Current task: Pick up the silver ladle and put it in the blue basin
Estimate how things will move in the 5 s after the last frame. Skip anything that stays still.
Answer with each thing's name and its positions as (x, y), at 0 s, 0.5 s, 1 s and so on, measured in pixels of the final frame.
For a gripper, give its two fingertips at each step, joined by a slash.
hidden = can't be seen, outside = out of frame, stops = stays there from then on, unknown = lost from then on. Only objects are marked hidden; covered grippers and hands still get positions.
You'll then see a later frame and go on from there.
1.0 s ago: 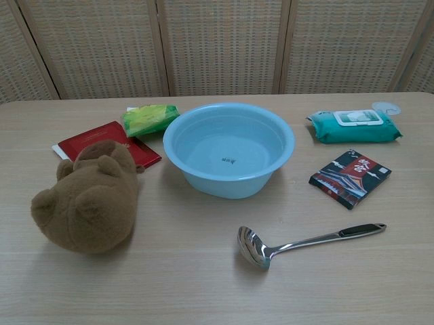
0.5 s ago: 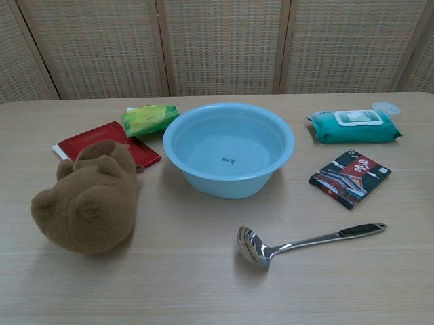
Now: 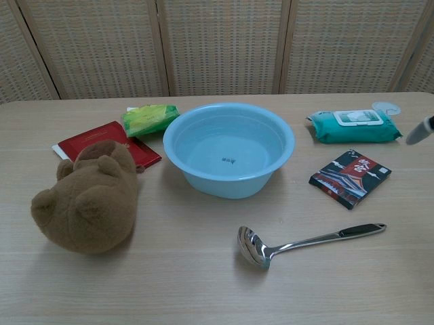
silver ladle: (305, 244) (305, 244) (305, 244) (305, 244) (305, 244) (311, 251) (316, 245) (320, 212) (304, 160) (277, 115) (264, 100)
robot gripper: (408, 143)/(433, 173) (336, 212)/(366, 236) (328, 219)/(350, 236) (325, 225)/(345, 241) (329, 230)/(345, 244) (337, 235)/(345, 243) (346, 225)/(353, 232) (353, 193)/(361, 201) (338, 138)/(346, 146) (306, 95)/(312, 101) (284, 79)/(291, 84)

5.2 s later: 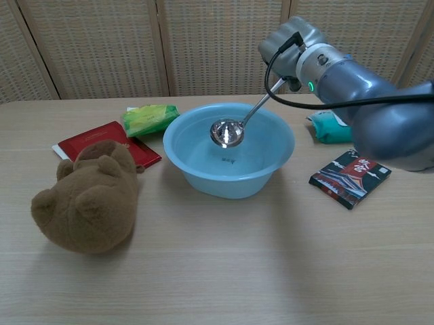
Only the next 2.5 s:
silver ladle: (262, 102) (264, 105) (269, 121) (277, 127) (285, 102) (293, 85)
robot gripper: (279, 79)/(286, 84) (274, 92)/(281, 97) (281, 108)/(288, 113) (292, 111)/(298, 116) (302, 83)/(308, 89) (309, 70)/(315, 77)

